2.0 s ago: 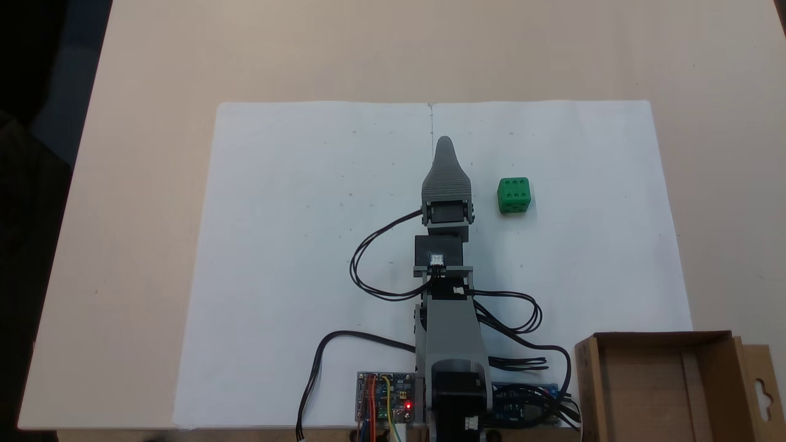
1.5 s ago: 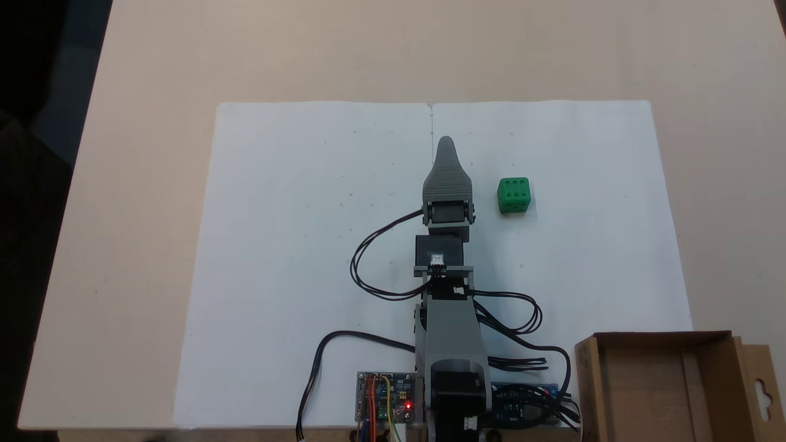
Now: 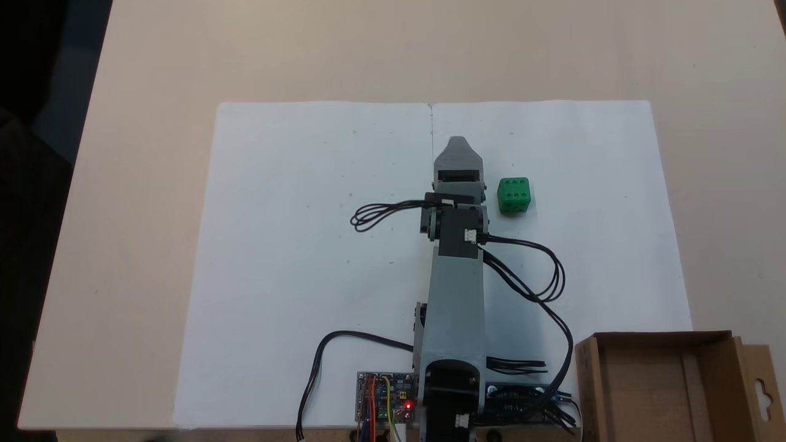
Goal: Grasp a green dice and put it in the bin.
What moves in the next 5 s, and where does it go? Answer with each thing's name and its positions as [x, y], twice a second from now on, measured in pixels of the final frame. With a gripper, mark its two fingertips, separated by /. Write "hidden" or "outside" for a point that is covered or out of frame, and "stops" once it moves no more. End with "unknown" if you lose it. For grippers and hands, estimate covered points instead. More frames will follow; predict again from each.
gripper: [452, 127]/[450, 169] [466, 108]/[462, 152] [486, 117]/[488, 158] [523, 135]/[519, 175] [521, 150]/[521, 190] [517, 155]/[518, 194] [517, 151]/[518, 189] [514, 158]/[515, 195] [512, 161]/[514, 197] [512, 165]/[514, 197] [513, 174]/[514, 197]

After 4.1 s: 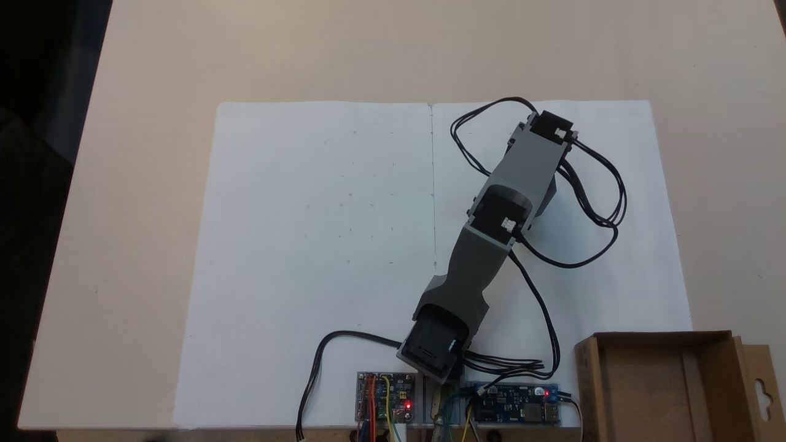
gripper: [513, 161]/[515, 196] [512, 165]/[514, 197] [513, 174]/[514, 197] [521, 171]/[521, 189] [567, 134]/[561, 154] [656, 166]/[636, 182] [778, 279]/[747, 286] outside/[758, 374] [711, 397]/[682, 392] [734, 396]/[677, 387] outside/[778, 314]

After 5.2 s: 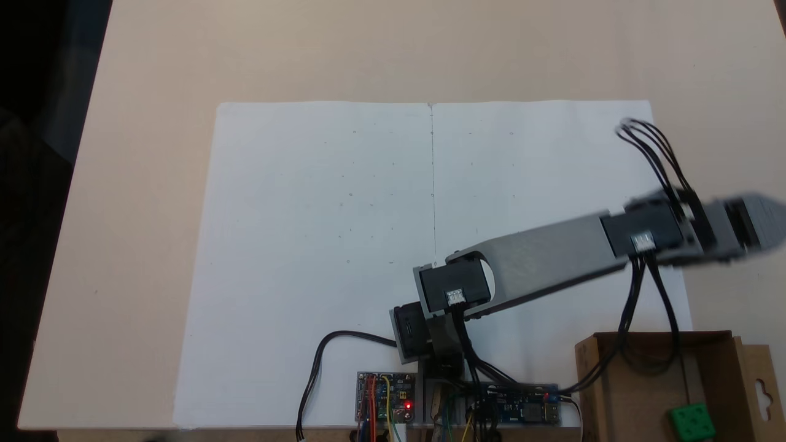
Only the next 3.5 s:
gripper: outside/[763, 227] [666, 40]/[629, 80] outside/[530, 42] [462, 76]/[453, 117] [442, 108]/[437, 145] [442, 133]/[437, 160] [445, 139]/[440, 154] [448, 139]/[443, 153]

